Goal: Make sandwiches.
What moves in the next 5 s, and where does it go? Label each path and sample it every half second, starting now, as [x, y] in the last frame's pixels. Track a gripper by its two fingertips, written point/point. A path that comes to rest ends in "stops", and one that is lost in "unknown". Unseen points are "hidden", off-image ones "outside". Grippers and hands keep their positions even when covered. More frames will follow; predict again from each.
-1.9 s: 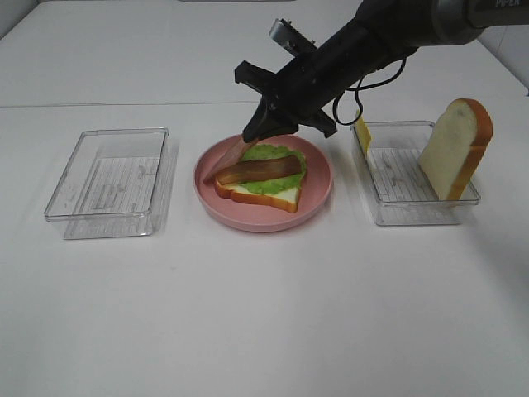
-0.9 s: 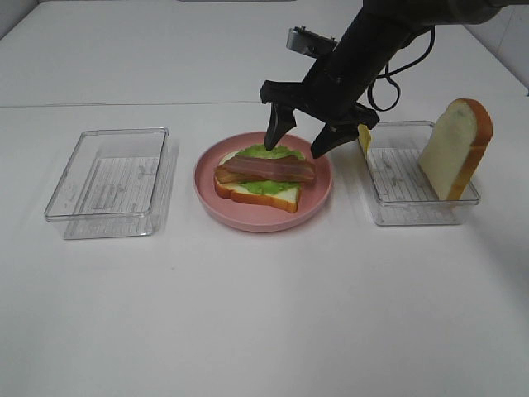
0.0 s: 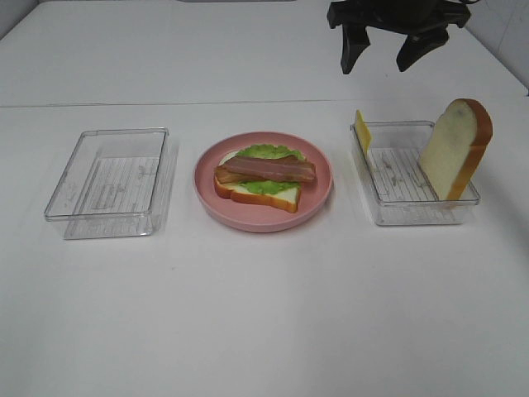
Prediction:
yellow cheese slice: [363, 136] [363, 136] [363, 136] [365, 134] [355, 92] [289, 87] [220, 143] [240, 150] [256, 152] [266, 157] [269, 165]
black robot gripper: [345, 74]/[402, 71] [345, 117]/[389, 115] [353, 137]/[371, 136] [360, 134]/[364, 133] [353, 84]/[357, 83] [286, 76]/[289, 77] [217, 131]/[222, 132] [240, 139]/[244, 141] [258, 141]/[270, 141] [269, 128]/[307, 124] [316, 86]/[369, 80]

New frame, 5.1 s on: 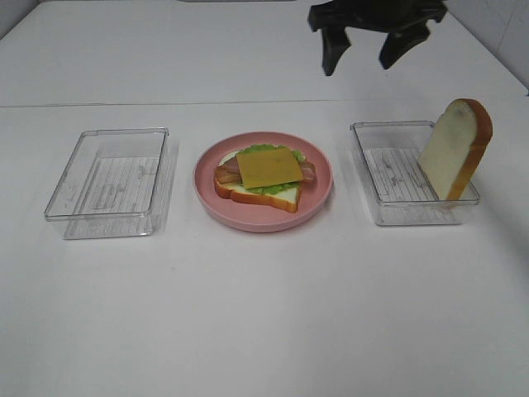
white bread slice: [455, 149] [455, 149] [455, 149] [455, 149] [451, 134] [393, 104] [299, 93] [241, 121] [240, 149] [253, 158] [257, 164]
black robot gripper: [328, 75]/[385, 69] [404, 72]/[464, 70] [446, 98]/[506, 99] [451, 128]/[492, 123] [455, 114]/[478, 107] [403, 82]/[422, 79] [313, 71]/[332, 73] [256, 101]/[273, 105] [255, 131]/[273, 135] [269, 142]/[294, 149] [292, 126]/[341, 132]

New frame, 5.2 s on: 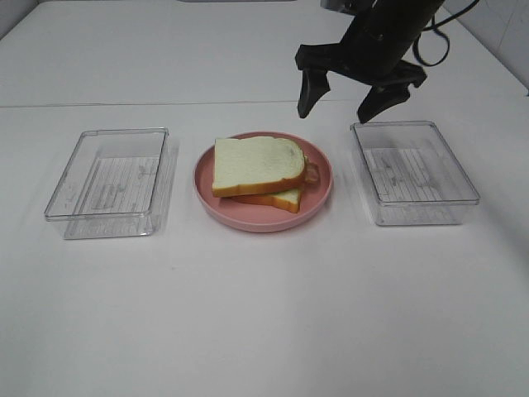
black robot gripper: [303, 117]/[362, 122] [380, 77]/[450, 66] [465, 93]/[527, 83] outside outside outside outside outside outside outside outside

